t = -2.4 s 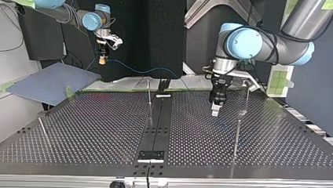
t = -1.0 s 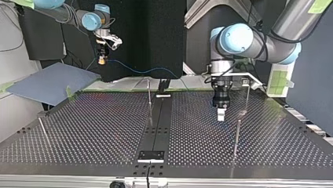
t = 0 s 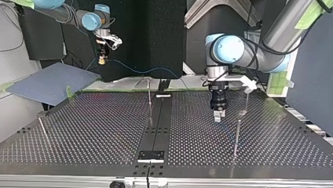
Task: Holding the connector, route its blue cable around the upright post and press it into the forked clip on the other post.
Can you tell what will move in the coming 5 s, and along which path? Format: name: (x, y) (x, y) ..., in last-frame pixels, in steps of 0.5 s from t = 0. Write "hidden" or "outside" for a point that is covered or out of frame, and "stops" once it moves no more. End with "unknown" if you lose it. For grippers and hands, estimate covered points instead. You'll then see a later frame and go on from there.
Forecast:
robot's left gripper: (220, 118) (221, 123) (218, 122) (214, 113) (210, 104) (208, 102) (204, 99) (203, 99) (203, 99) (201, 98) (193, 96)

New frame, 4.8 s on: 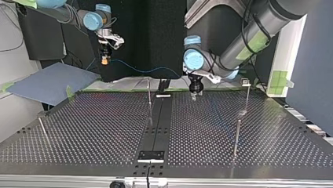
blue cable with connector: (180, 77) (180, 77) (180, 76) (180, 76) (180, 76) (181, 76) (182, 77) (186, 76) (190, 75) (194, 75) (196, 75)
robot's left gripper: (197, 96) (189, 94) (189, 86) (182, 78) (173, 74) (165, 71) (158, 71) stops
robot's right gripper: (106, 60) (106, 60) (106, 60) (106, 60) (106, 61) (107, 61) (108, 61) (112, 63) (119, 64) (124, 64) (126, 64)

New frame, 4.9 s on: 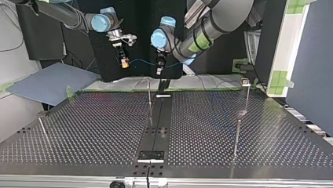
blue cable with connector: (196, 75) (196, 75) (195, 76) (194, 77) (192, 78) (190, 79) (189, 80) (188, 81) (186, 83) (184, 86) (181, 92)
robot's left gripper: (159, 71) (163, 72) (162, 72) (164, 74) (164, 74) (162, 77) (162, 78) (162, 79) (162, 80) (162, 84) (163, 87)
robot's right gripper: (126, 64) (126, 64) (127, 63) (126, 64) (123, 65) (120, 68) (118, 72) (116, 73) (116, 75) (115, 76) (114, 78)

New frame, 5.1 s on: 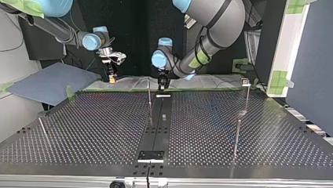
blue cable with connector: (181, 94) (180, 96) (181, 94) (184, 88) (185, 85) stops
robot's left gripper: (162, 88) (162, 91) (162, 91) (162, 88) (159, 84) (156, 82) (156, 82) (156, 80) (158, 79) (156, 78) (154, 76)

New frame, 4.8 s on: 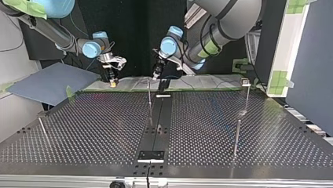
robot's left gripper: (154, 76) (153, 76) (154, 75) (162, 70) (165, 69) (166, 68) (172, 63) (178, 55) (183, 50) stops

